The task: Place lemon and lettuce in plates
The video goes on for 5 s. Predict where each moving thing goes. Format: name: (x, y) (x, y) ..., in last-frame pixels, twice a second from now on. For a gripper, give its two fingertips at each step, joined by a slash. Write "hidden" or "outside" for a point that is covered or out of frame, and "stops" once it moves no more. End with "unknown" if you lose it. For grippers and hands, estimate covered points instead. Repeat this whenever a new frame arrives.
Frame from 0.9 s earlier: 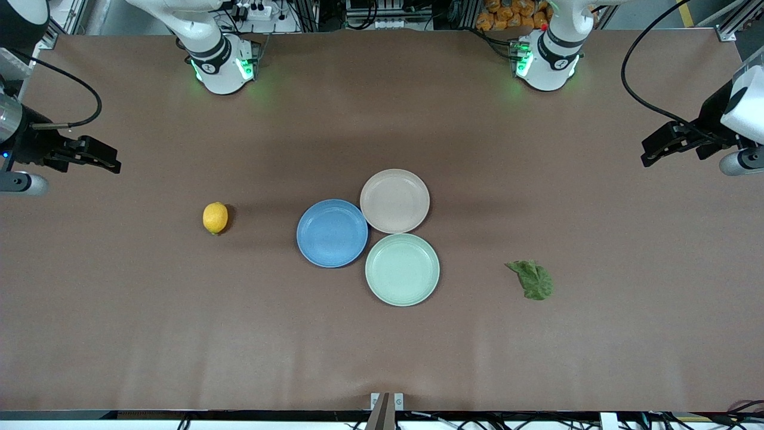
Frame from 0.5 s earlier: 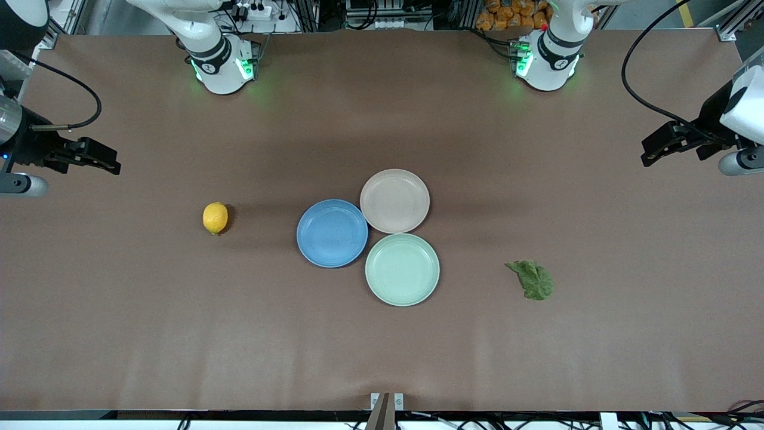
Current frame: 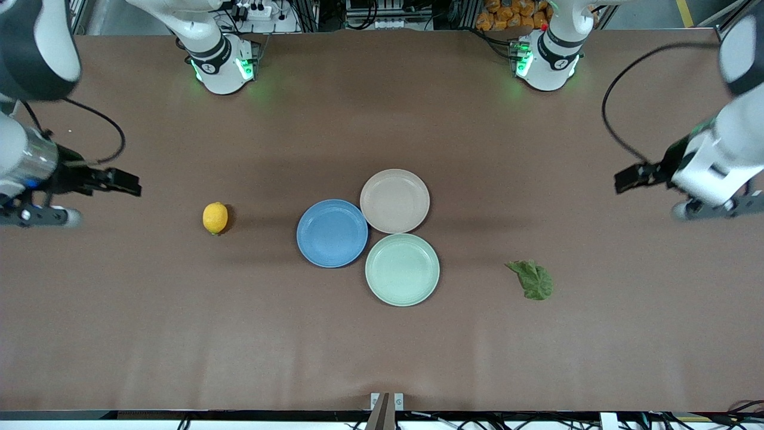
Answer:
yellow lemon: (215, 217) (215, 217) (215, 217) (215, 217) (215, 217) (217, 221) (278, 223) (330, 229) stops
green lettuce leaf: (531, 279) (531, 279) (531, 279) (531, 279) (529, 282) (511, 275) (468, 242) (428, 218) (413, 214) (400, 210) (400, 210)
robot's left gripper: (618, 191)/(663, 186) (560, 254)/(595, 251) (523, 273)/(554, 272) (522, 277)/(540, 277) (525, 278)/(526, 278) (505, 270)/(506, 270) (459, 240)/(460, 239) (425, 218)/(426, 217) (405, 203)/(406, 202) (393, 221)/(406, 201) (423, 247)/(446, 220)
robot's right gripper: (95, 191)/(138, 192) (146, 220)/(183, 220) (185, 228)/(216, 228) (196, 224)/(225, 226) (207, 218)/(226, 220) (202, 222)/(221, 223) (270, 225)/(290, 229) (320, 230)/(338, 236) (323, 229)/(343, 236) (292, 233)/(320, 245) (186, 224)/(217, 234)

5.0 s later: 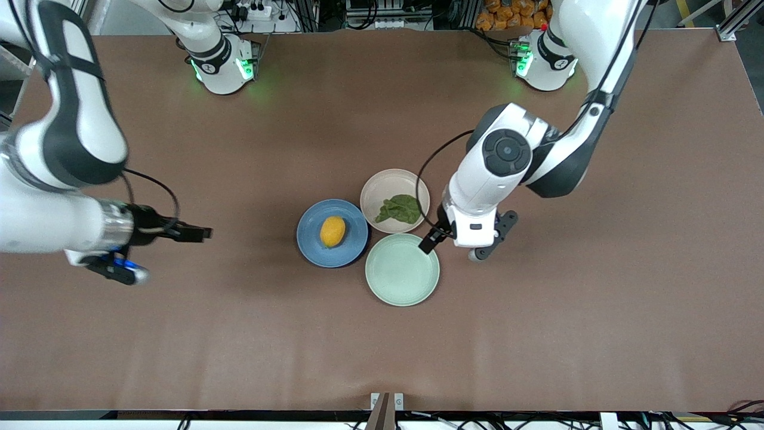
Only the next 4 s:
robot's left gripper: (427, 247)/(450, 221) (486, 243)/(521, 226) (560, 218)/(602, 205) (584, 201)/(629, 187) (607, 192)/(653, 181) (633, 180)/(680, 170) (634, 166)/(682, 158) (628, 160)/(677, 154) (630, 160)/(679, 154)
robot's right gripper: (179, 222)/(210, 232) (102, 176)/(145, 183) (90, 160)/(136, 167) (93, 163)/(141, 167) (100, 163)/(149, 165) stops

